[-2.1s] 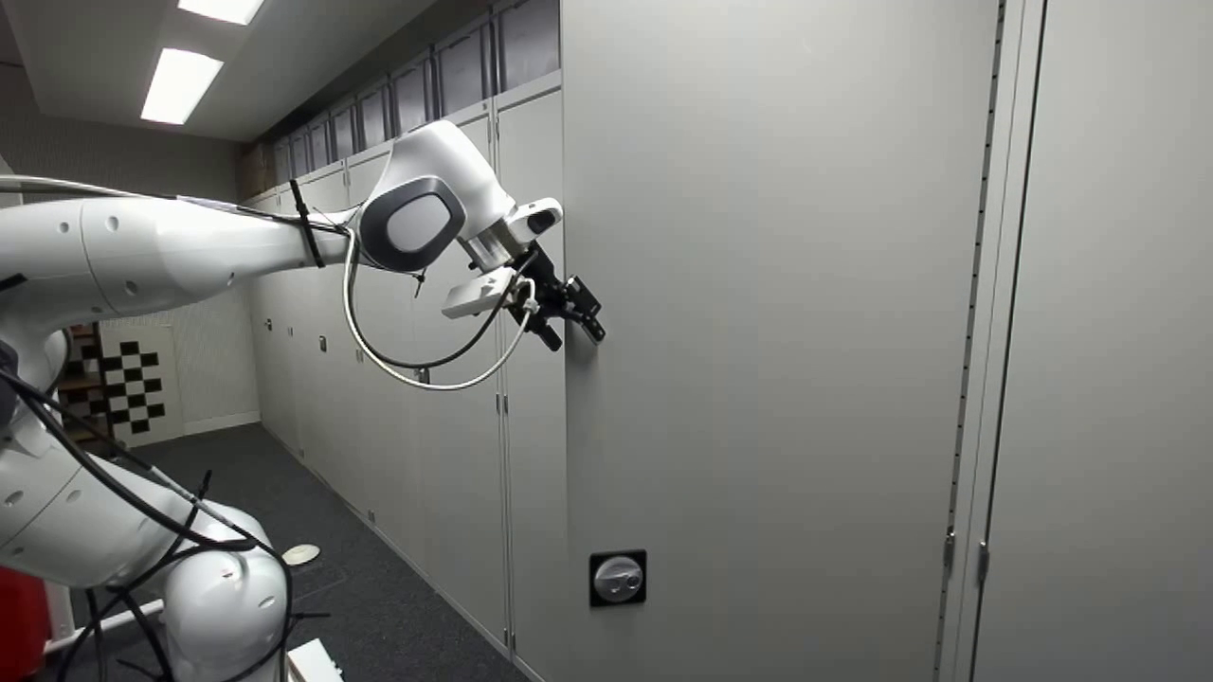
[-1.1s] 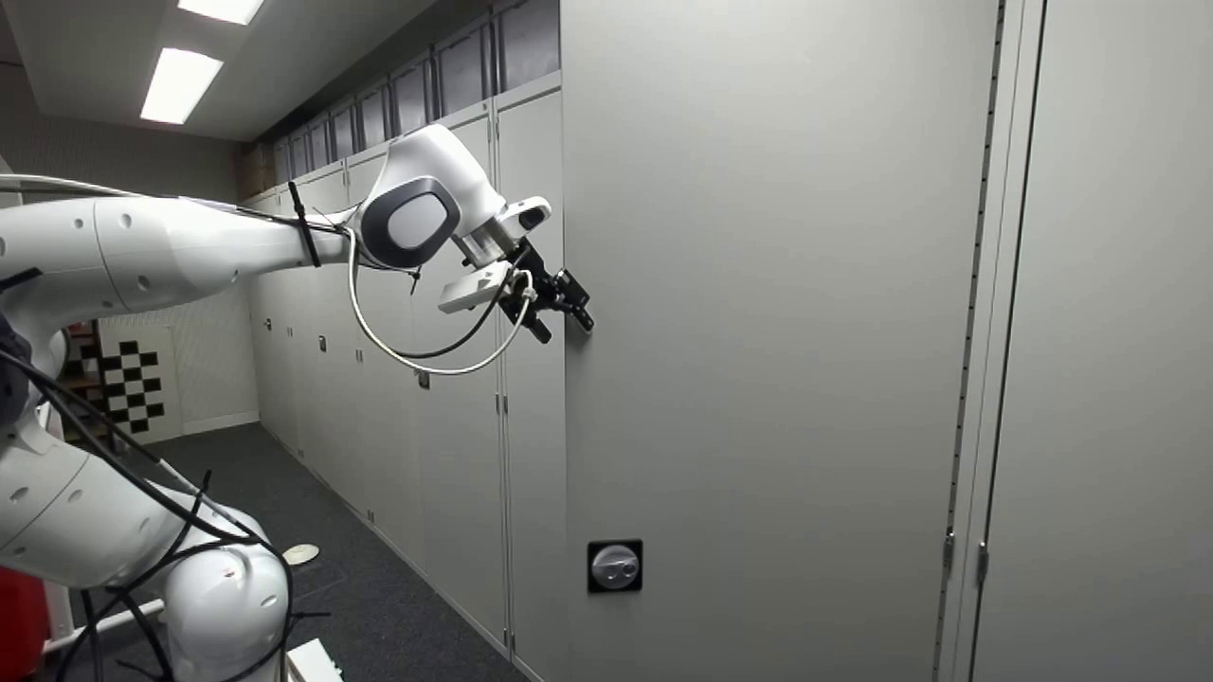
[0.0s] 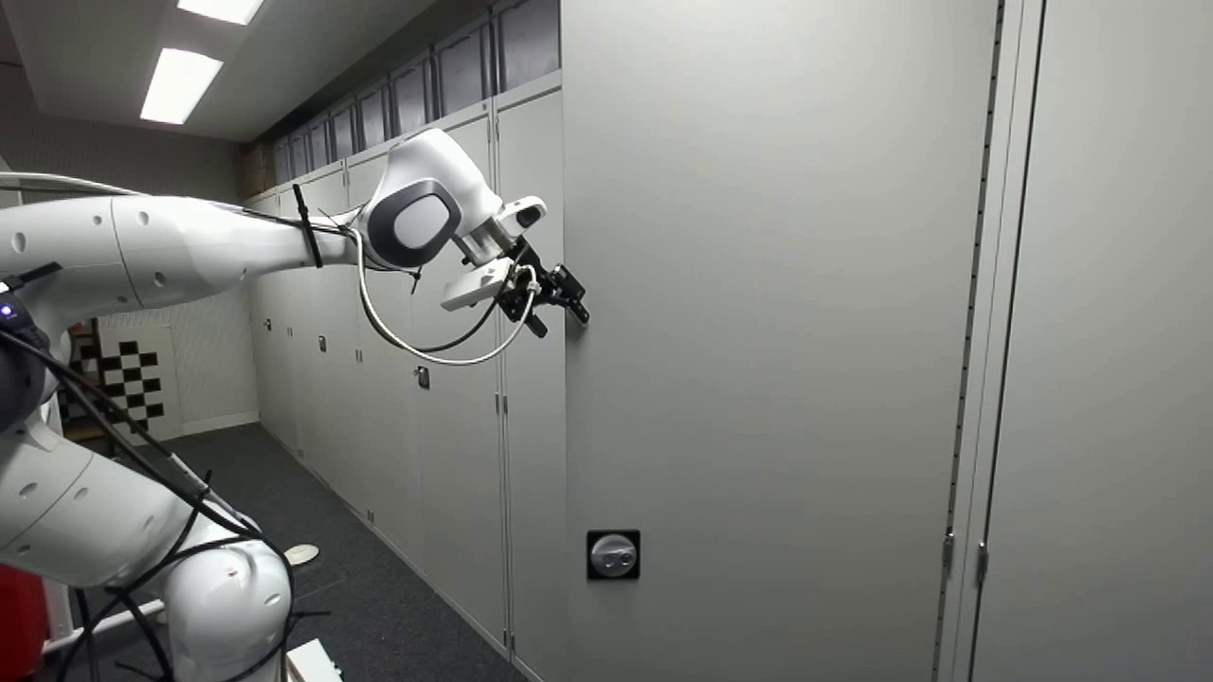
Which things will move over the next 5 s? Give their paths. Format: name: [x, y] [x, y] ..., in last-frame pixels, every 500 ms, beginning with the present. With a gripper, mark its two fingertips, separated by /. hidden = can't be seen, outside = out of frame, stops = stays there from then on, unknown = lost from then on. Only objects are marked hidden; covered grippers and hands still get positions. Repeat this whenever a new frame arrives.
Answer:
gripper: [587, 324]/[548, 335] [588, 321]/[549, 332] [590, 317]/[552, 328] [592, 311]/[553, 323] [592, 306]/[554, 318] [594, 304]/[556, 316] [596, 303]/[558, 314] [598, 299]/[561, 310] [599, 296]/[562, 307] [602, 292]/[566, 302] [607, 291]/[571, 302]

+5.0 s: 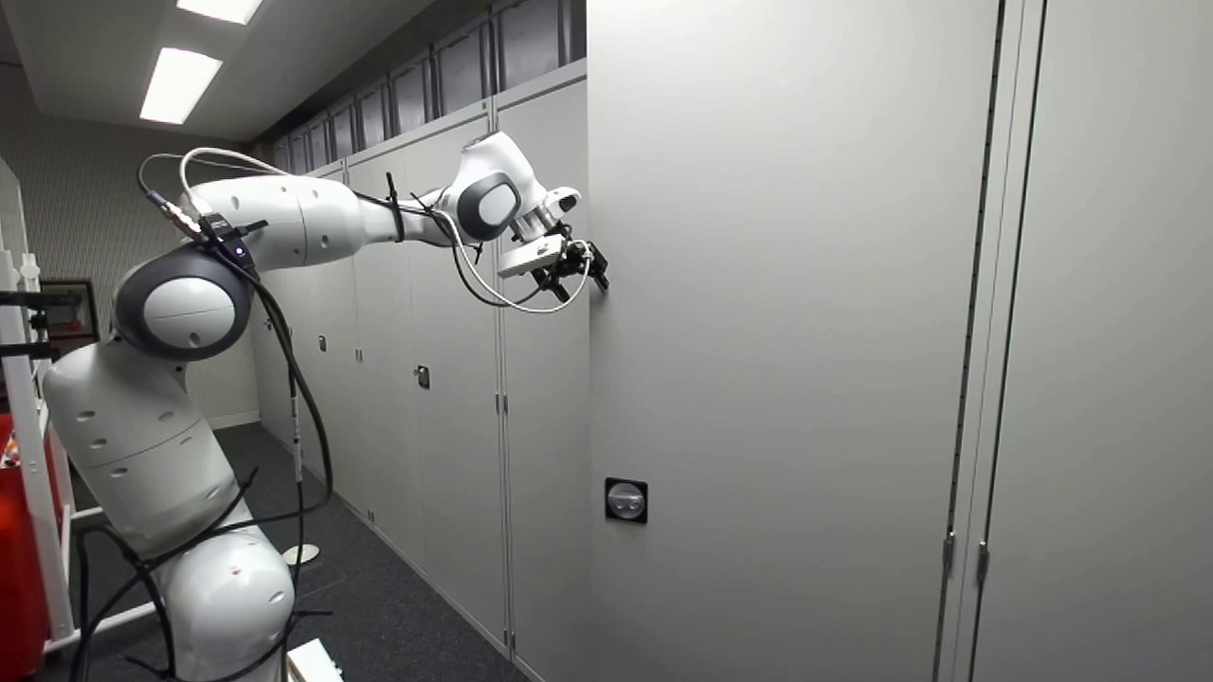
gripper: [607, 291]/[571, 302] [611, 296]/[576, 306] [612, 300]/[576, 309] [608, 303]/[573, 312] [586, 316]/[550, 325] [563, 325]/[526, 333] [550, 327]/[516, 333] [572, 335]/[540, 338] [601, 342]/[566, 345] [636, 329]/[599, 336] [637, 330]/[600, 338]

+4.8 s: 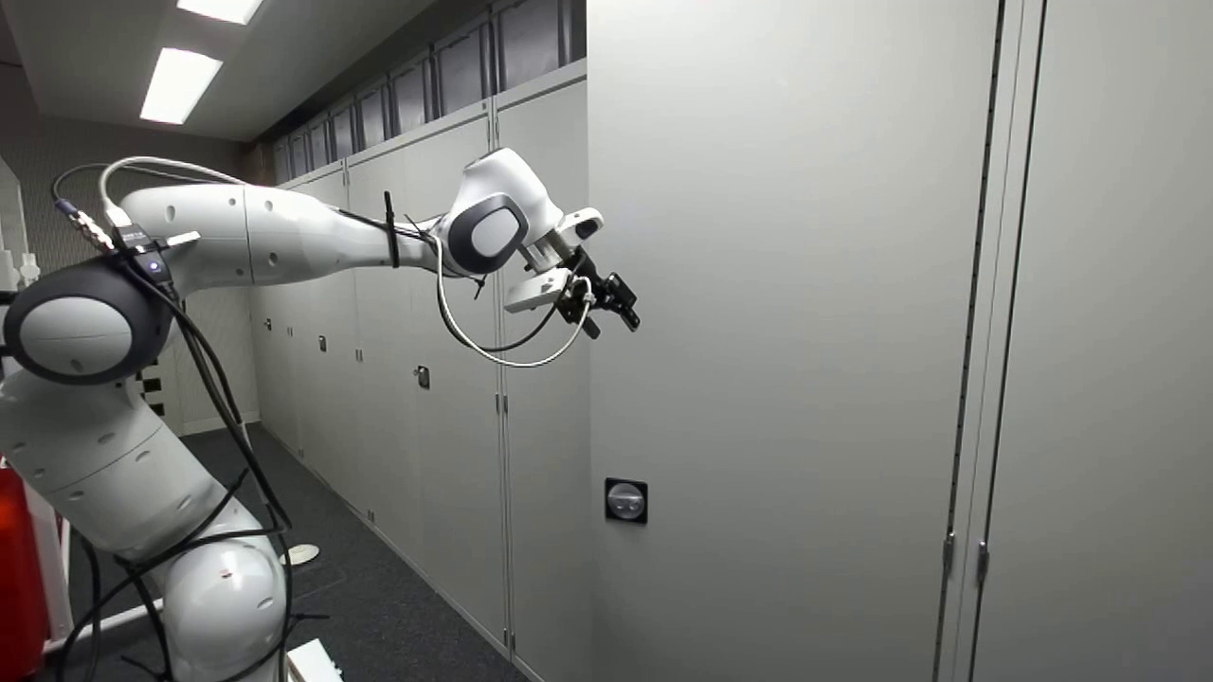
gripper: [638, 329]/[600, 337] [637, 330]/[600, 338] [638, 330]/[600, 338] [642, 326]/[605, 333] [647, 322]/[611, 327] [645, 304]/[609, 309] [641, 295]/[604, 300] [641, 290]/[604, 296] [648, 287]/[610, 292] [654, 288]/[617, 293] [662, 288]/[624, 294]

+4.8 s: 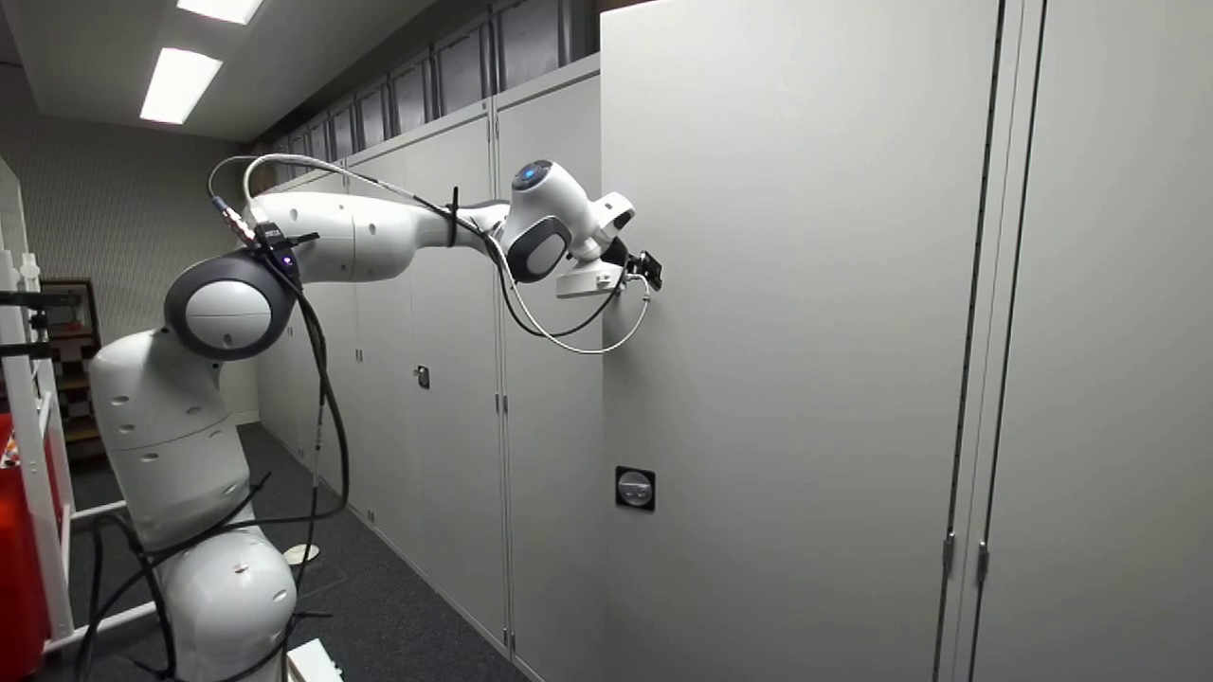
gripper: [659, 288]/[622, 294] [665, 288]/[628, 294] [676, 287]/[639, 294] [682, 284]/[646, 291] [686, 282]/[650, 289] [689, 281]/[653, 289] [692, 281]/[657, 289] [694, 281]/[658, 289] [696, 281]/[661, 290] [698, 285]/[663, 293] [702, 291]/[666, 299]

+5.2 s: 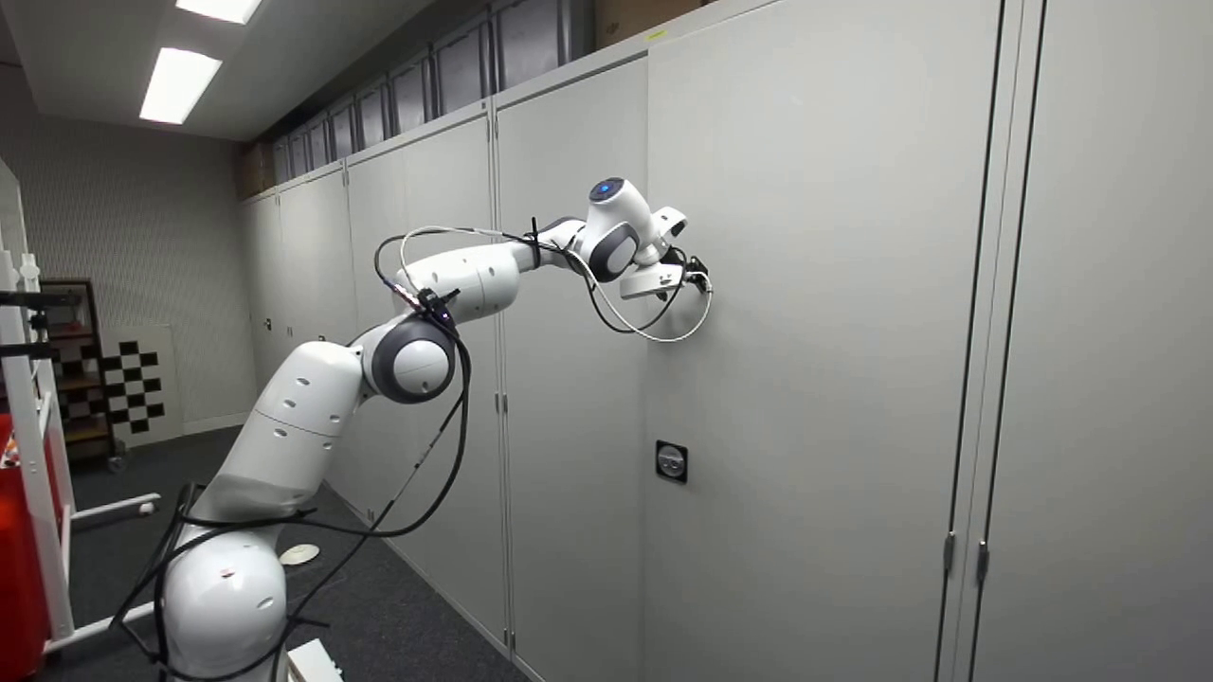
gripper: [703, 292]/[668, 300] [706, 293]/[670, 301] [711, 295]/[675, 304] [709, 290]/[673, 298] [700, 282]/[664, 290] [685, 268]/[650, 278] [656, 276]/[620, 285] [611, 318]/[573, 322] [590, 364]/[552, 364] [590, 408]/[551, 408] [589, 430]/[550, 429]

